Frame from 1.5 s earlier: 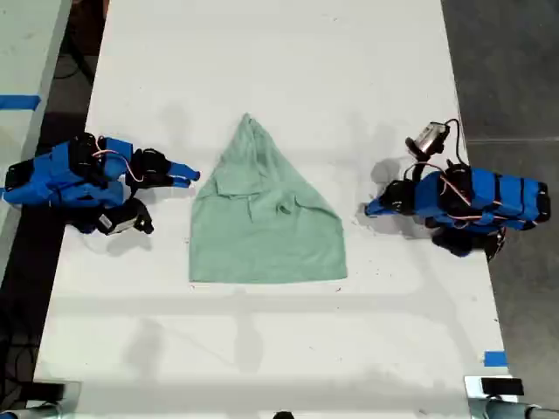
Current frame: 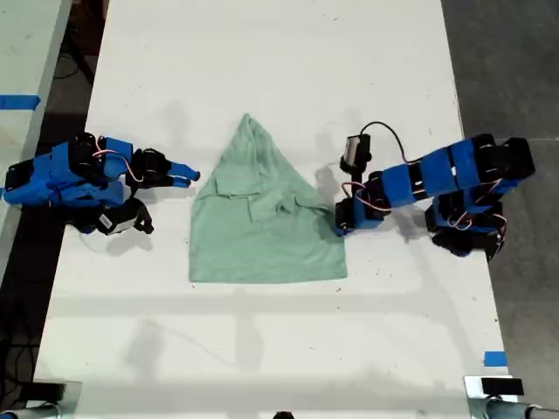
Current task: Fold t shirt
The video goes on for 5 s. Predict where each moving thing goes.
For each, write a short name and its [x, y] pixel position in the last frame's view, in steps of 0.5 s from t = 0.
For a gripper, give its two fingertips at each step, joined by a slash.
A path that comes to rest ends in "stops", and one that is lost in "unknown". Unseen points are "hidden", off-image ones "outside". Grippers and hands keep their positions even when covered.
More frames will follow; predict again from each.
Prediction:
green t-shirt: [263, 220] [263, 220] [263, 221] [256, 216] [251, 215] stops
right gripper: [336, 230]/[341, 235] [335, 232]/[340, 236] [335, 234]/[339, 238] [302, 226]/[306, 230] [266, 237]/[271, 241] [301, 215]/[305, 222] [364, 223]/[367, 229] [361, 218]/[363, 223] stops

